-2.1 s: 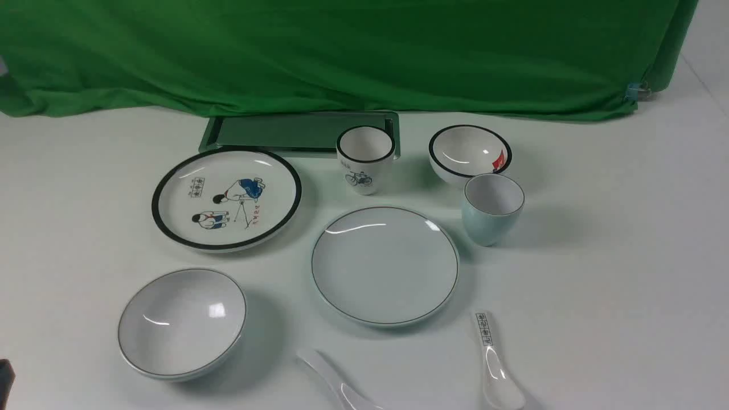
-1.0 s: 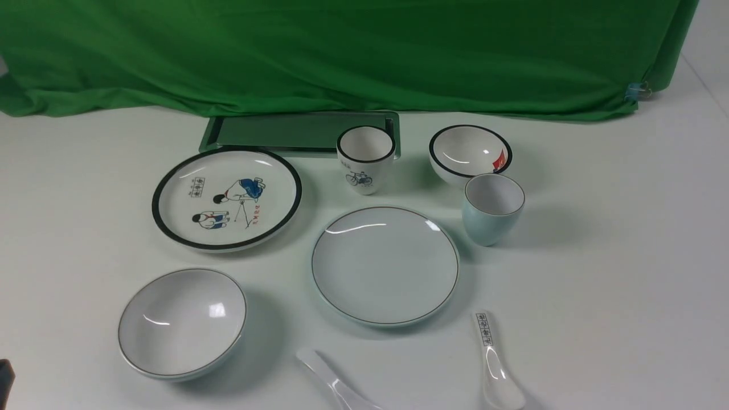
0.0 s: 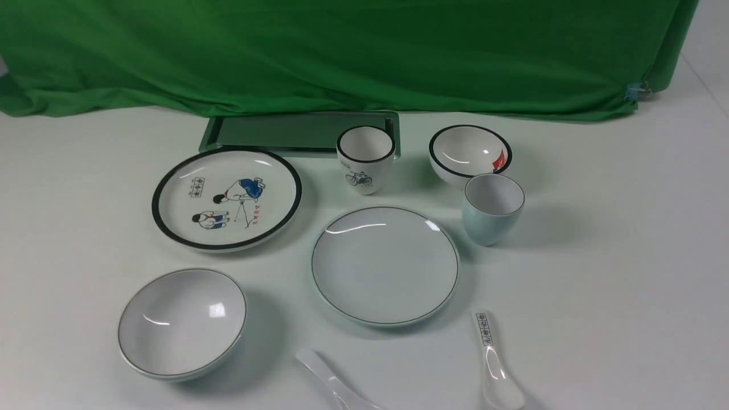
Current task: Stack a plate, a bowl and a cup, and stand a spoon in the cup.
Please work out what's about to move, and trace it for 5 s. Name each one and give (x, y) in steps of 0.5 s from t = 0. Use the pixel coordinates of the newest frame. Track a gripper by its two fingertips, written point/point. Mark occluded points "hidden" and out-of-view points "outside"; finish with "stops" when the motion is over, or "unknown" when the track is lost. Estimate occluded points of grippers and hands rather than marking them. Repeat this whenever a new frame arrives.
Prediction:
pale blue bowl: (182, 325) (182, 325) (182, 325) (219, 303) (281, 267) (342, 231) (373, 230) (383, 252) stops
pale blue cup: (493, 208) (493, 208) (493, 208) (493, 208) (493, 208) (493, 208) (493, 208) (493, 208) (491, 209) (477, 207) (448, 217)
robot's left gripper: outside outside (33, 286)/(35, 287) (86, 312)/(128, 315) (143, 321)/(155, 320) (266, 214)/(269, 215) (341, 239)/(344, 239) (320, 189)/(351, 196) (231, 125)/(245, 130) (218, 232)/(223, 234) (210, 198)/(216, 201)
robot's right gripper: outside outside (728, 243)/outside (607, 316)/(609, 315) (589, 252)/(591, 251) (589, 240)/(591, 239) (589, 242)/(591, 241) (563, 186)/(570, 182) (508, 171)/(543, 160) (491, 198)/(496, 196) (426, 182)/(431, 178)

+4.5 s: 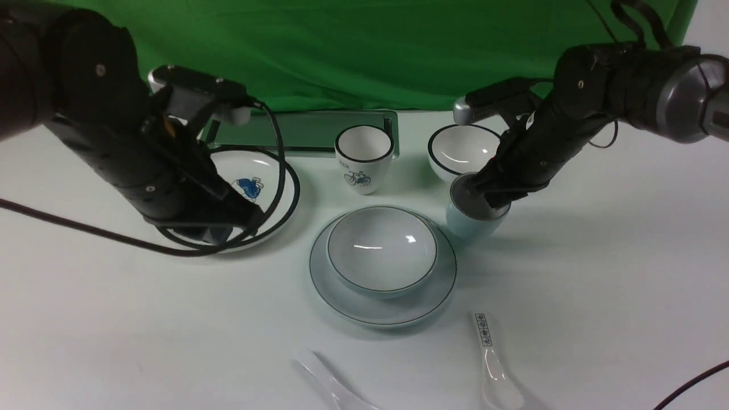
pale blue cup: (477, 207) (448, 217) (418, 227) (388, 237) stops
plain white spoon: (346, 388) (346, 388) (346, 388) (346, 388) (350, 387) (354, 386) (360, 267) (378, 171) (384, 172) (379, 194) (377, 205)
robot's left gripper: (218, 232)/(223, 234) (210, 198)/(216, 201) (206, 202)/(213, 205) (150, 191)/(159, 195) (114, 293)/(124, 298) (115, 307)/(126, 312) (116, 305)/(127, 311) (116, 303)/(127, 309) (128, 258)/(139, 263) (133, 236)/(144, 241) (83, 251)/(96, 256)
robot's right gripper: (491, 198)/(496, 196) (426, 182)/(431, 178) (402, 231)/(413, 222) (424, 258)/(454, 224) (314, 355)/(335, 307) (309, 387)/(327, 347) (300, 297)/(306, 282) (345, 124)/(357, 115) (371, 112)/(386, 104) (360, 157)/(374, 150) (375, 124)/(389, 116)

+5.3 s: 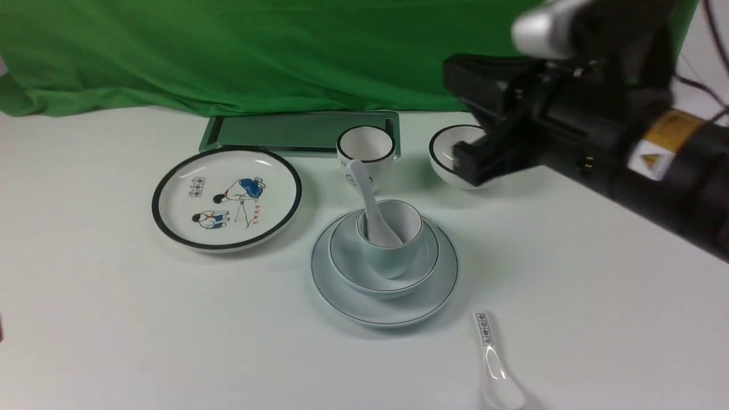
robot's left gripper: outside outside outside outside outside outside outside outside outside (9, 365)/(9, 365) (10, 371)/(10, 371)
robot's right gripper: (461, 66)/(462, 66) (693, 167)/(695, 165) outside outside outside outside outside outside outside stops

